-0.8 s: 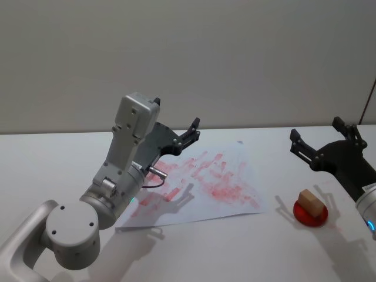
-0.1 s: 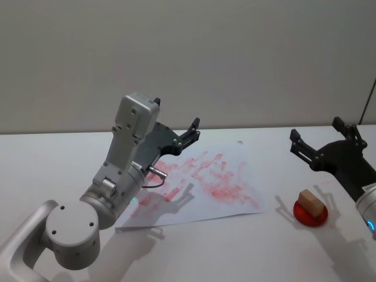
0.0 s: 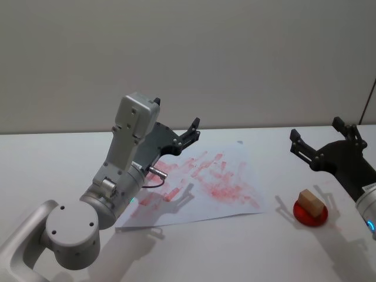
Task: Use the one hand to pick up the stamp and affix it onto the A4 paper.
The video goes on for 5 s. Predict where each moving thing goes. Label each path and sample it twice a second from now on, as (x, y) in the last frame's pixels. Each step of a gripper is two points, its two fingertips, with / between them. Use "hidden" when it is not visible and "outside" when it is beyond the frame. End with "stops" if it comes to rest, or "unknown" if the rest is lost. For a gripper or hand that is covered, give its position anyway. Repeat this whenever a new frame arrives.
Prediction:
wooden stamp: (311, 203) (311, 203) (311, 203) (311, 203) (311, 203) (311, 203) (311, 203) (310, 203) (308, 204) (304, 194) (279, 170)
robot's right gripper: (293, 135)/(333, 123) (293, 135)/(333, 123) (294, 138)/(334, 126) (304, 163)/(345, 154) (316, 190)/(359, 183) (306, 197)/(345, 189) (295, 206)/(331, 197) (297, 207)/(320, 201) (304, 207)/(312, 204) (302, 200)/(310, 198) (281, 172)/(289, 169)

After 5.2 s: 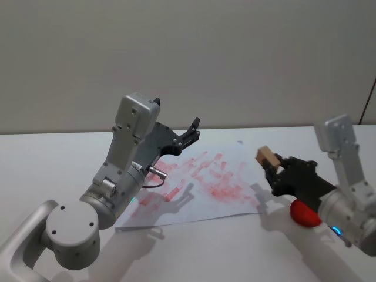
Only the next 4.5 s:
wooden stamp: (268, 159) (234, 162) (224, 184) (222, 181) (220, 178) (253, 179) (286, 179) (307, 184) (310, 194) (313, 204)
robot's right gripper: (268, 165)/(276, 161) (232, 167)/(239, 163) (222, 188)/(228, 184) (219, 196)/(225, 192) (218, 182)/(225, 178) (235, 153)/(242, 150) (280, 164)/(288, 161) (309, 192)/(317, 190) (312, 201)/(320, 199) (305, 203)/(321, 199)

